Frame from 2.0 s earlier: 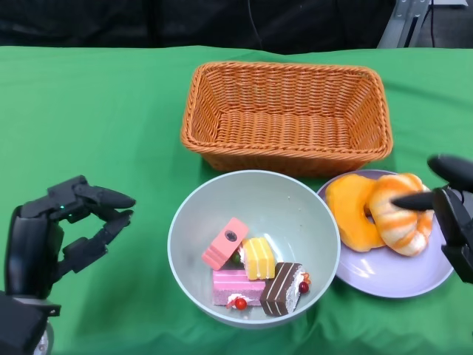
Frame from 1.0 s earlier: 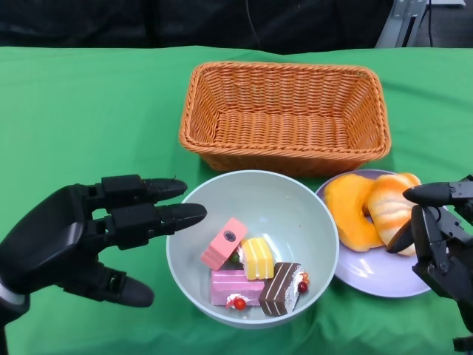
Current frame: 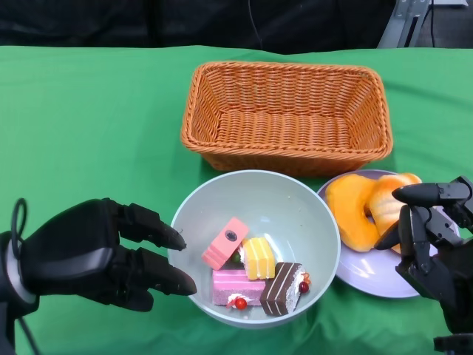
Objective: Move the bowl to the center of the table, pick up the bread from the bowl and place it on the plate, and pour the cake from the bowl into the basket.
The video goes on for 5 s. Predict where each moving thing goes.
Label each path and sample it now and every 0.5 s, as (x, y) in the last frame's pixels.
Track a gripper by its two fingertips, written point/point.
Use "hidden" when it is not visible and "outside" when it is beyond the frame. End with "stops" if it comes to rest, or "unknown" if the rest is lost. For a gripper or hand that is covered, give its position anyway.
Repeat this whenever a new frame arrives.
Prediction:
pale blue bowl: (253, 249) (253, 249) (251, 250) (246, 251) (246, 251) (252, 246) (259, 228) (254, 201) (266, 171) (297, 142) (305, 100)
salmon pink cake slice: (225, 243) (225, 243) (223, 244) (220, 245) (219, 246) (223, 244) (231, 224) (229, 199) (235, 176) (260, 160) (270, 146)
yellow striped cake slice: (255, 258) (255, 258) (254, 258) (251, 257) (251, 256) (255, 255) (262, 239) (260, 213) (272, 185) (292, 157) (289, 134)
magenta cake slice with cherry: (238, 288) (238, 288) (237, 289) (236, 290) (237, 290) (243, 286) (246, 268) (241, 244) (238, 226) hidden hidden
chocolate striped cake slice: (285, 288) (285, 288) (284, 288) (282, 286) (283, 284) (287, 281) (291, 265) (288, 239) (288, 219) hidden hidden
left gripper: (152, 303)/(195, 289) (157, 313)/(200, 304) (160, 322)/(210, 307) (161, 333)/(217, 312) (176, 336)/(230, 313) (211, 325)/(251, 307) (210, 296)/(235, 283) (204, 271)/(221, 259) (216, 245)/(225, 223) (248, 214)/(247, 174) (277, 170)/(264, 121)
right gripper: (375, 248)/(392, 194) (370, 249)/(387, 197) (364, 251)/(379, 200) (362, 251)/(376, 201) (359, 252)/(373, 202) (355, 252)/(369, 203) (355, 254)/(368, 206) (356, 256)/(369, 209) (354, 259)/(367, 213) (348, 269)/(360, 222) (343, 278)/(351, 229)

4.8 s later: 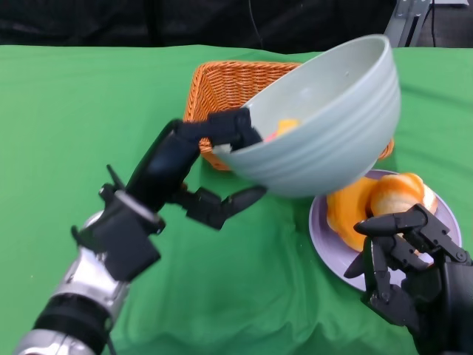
pale blue bowl: (309, 117) (299, 75) (300, 74) (302, 71) (306, 64) (317, 53) (323, 51) (324, 55) (325, 54) (326, 37) (319, 50)
salmon pink cake slice: (270, 146) hidden hidden hidden hidden hidden hidden hidden (313, 129) (313, 129) hidden
yellow striped cake slice: (289, 134) hidden hidden hidden hidden hidden hidden hidden hidden (239, 127) hidden
left gripper: (266, 189)/(262, 144) (293, 141)/(268, 86) (295, 133)/(270, 80) (297, 119)/(271, 70) (299, 87)/(269, 45) (310, 55)/(275, 21) (309, 37)/(276, 15) (295, 24)/(272, 18) (289, 14)/(270, 15) (305, 15)/(276, 5) (294, 68)/(276, 45)
right gripper: (344, 276)/(354, 227) (341, 280)/(347, 233) (339, 282)/(344, 235) (337, 284)/(341, 236) (335, 285)/(339, 239) (340, 286)/(344, 240) (341, 287)/(346, 241) (341, 289)/(345, 243) (341, 292)/(345, 245) (342, 291)/(346, 244) (343, 288)/(347, 242)

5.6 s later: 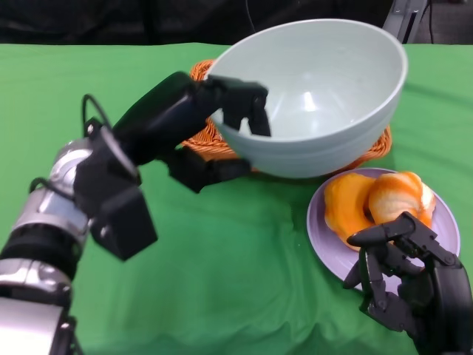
pale blue bowl: (305, 98) (241, 151) (208, 204) (203, 234) (205, 230) (213, 229) stops
left gripper: (250, 167)/(266, 136) (197, 223)/(214, 209) (164, 276)/(181, 270) (157, 305)/(170, 303) (166, 301)/(190, 294) (176, 306)/(214, 262) (180, 288)/(216, 217) (230, 216)/(238, 200) (222, 225)/(232, 225) (225, 229)/(231, 227) (230, 229)/(235, 226)
right gripper: (344, 286)/(347, 240) (344, 284)/(350, 237) (346, 285)/(350, 236) (346, 285)/(350, 236) (344, 285)/(348, 237) (342, 287)/(346, 238) (344, 288)/(347, 239) (343, 284)/(346, 235) (331, 277)/(328, 229) (322, 277)/(314, 233) (319, 278)/(310, 236)

